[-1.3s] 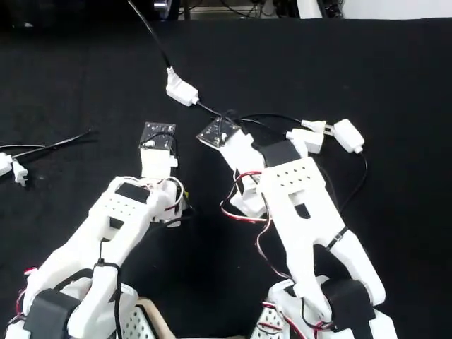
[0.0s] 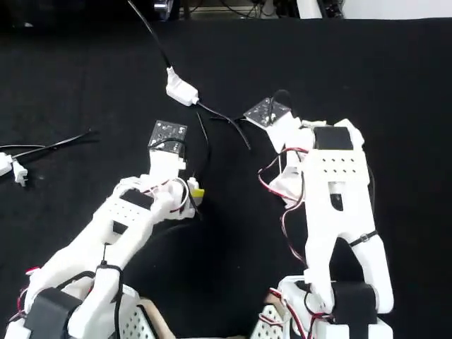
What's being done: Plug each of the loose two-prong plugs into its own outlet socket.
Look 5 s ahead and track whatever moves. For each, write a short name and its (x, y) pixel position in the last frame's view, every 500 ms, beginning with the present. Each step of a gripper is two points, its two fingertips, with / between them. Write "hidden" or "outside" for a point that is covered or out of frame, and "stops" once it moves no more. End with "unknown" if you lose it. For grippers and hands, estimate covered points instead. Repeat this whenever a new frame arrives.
left gripper: (173, 196)/(201, 193) (135, 203)/(163, 198) (98, 210)/(124, 202) (67, 218)/(93, 209) (65, 233)/(89, 224) (64, 239)/(88, 230) (57, 250)/(78, 238) (50, 259)/(70, 244) stops
right gripper: (285, 177)/(297, 167) (247, 179)/(258, 168) (210, 181)/(219, 170) (175, 184)/(183, 172) (153, 190)/(160, 175) (126, 210)/(130, 192) (135, 208)/(139, 187) (148, 202)/(153, 180) (151, 200)/(159, 178) stops

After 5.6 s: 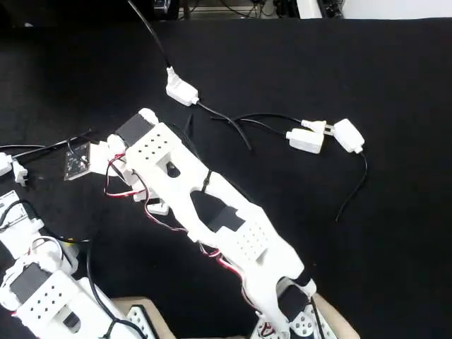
right gripper: (152, 201)/(159, 179) (152, 199)/(164, 177) (151, 198)/(168, 177) (151, 199)/(168, 179) (150, 200)/(168, 181) (151, 201)/(169, 182) (152, 204)/(171, 185) (150, 206)/(169, 186) (152, 203)/(171, 182) (155, 203)/(172, 182) (162, 207)/(170, 183)

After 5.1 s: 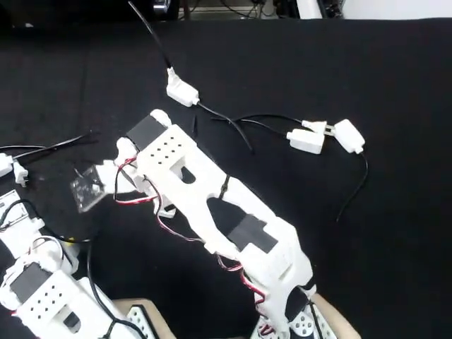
white socket with inserted plug: (166, 199) (166, 199) (165, 199) (168, 196) hidden (186, 132) hidden hidden (220, 59) stops
right gripper: (164, 208)/(169, 183) (172, 207)/(160, 186) (171, 206)/(158, 190) (176, 198)/(164, 182) (182, 173)/(174, 155) (189, 140)/(186, 120) (206, 101)/(209, 83) (215, 76)/(220, 60) (215, 64)/(213, 50) (218, 58)/(222, 28) (272, 55)/(281, 32)

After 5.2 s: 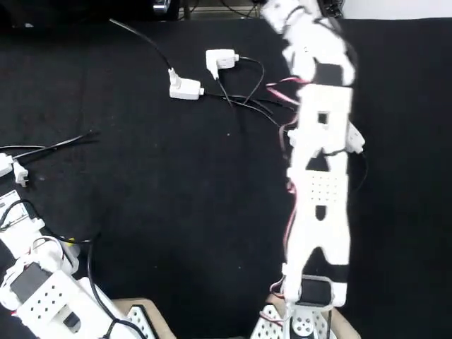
white socket with black cord: (348, 136) (348, 136) (348, 136) (348, 136) (348, 136) (348, 136) (346, 136) (347, 134) (306, 138) (236, 148) (189, 189)
left gripper: (52, 258)/(71, 242) (52, 258)/(71, 242) (52, 258)/(71, 242) (52, 258)/(71, 242) (52, 258)/(71, 242) (52, 258)/(71, 242) (52, 258)/(71, 242) (52, 258)/(71, 242) (50, 258)/(69, 242) (48, 259)/(66, 243) (35, 297)/(45, 277)
right gripper: (294, 54)/(304, 34) (353, 101)/(367, 84) (362, 134)/(378, 118) (359, 141)/(377, 126) (360, 142)/(379, 126) (342, 141)/(362, 123) (340, 143)/(357, 128) (340, 142)/(355, 127) (300, 146)/(314, 131) (230, 155)/(244, 140) (183, 197)/(196, 182)

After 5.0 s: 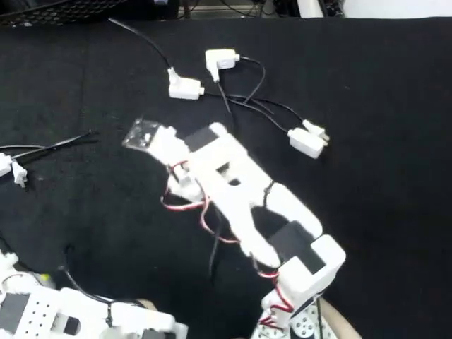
white socket with black cord: (189, 189) (190, 204) (193, 207) (196, 211) (199, 213) stops
left gripper: (35, 297)/(45, 277) (38, 303)/(47, 282) outside outside outside outside outside (4, 182)/(22, 169) (7, 179)/(25, 168) (11, 177)/(21, 170) (19, 180)/(29, 173)
right gripper: (183, 197)/(196, 182) (184, 212)/(197, 196) (187, 215)/(200, 199) (190, 217)/(203, 202) (193, 220)/(205, 205) stops

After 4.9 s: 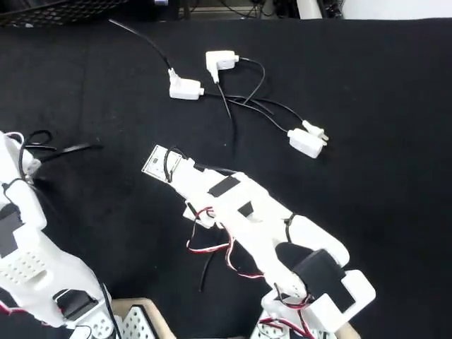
left gripper: (19, 178)/(30, 171) (16, 190)/(27, 183) (11, 200)/(22, 193) (6, 210)/(17, 203) (32, 229)/(43, 225) (71, 244)/(83, 244) (53, 227)/(64, 225) (55, 230)/(66, 228) (50, 222)/(61, 219) (70, 224)/(81, 222) (73, 225)/(84, 224)

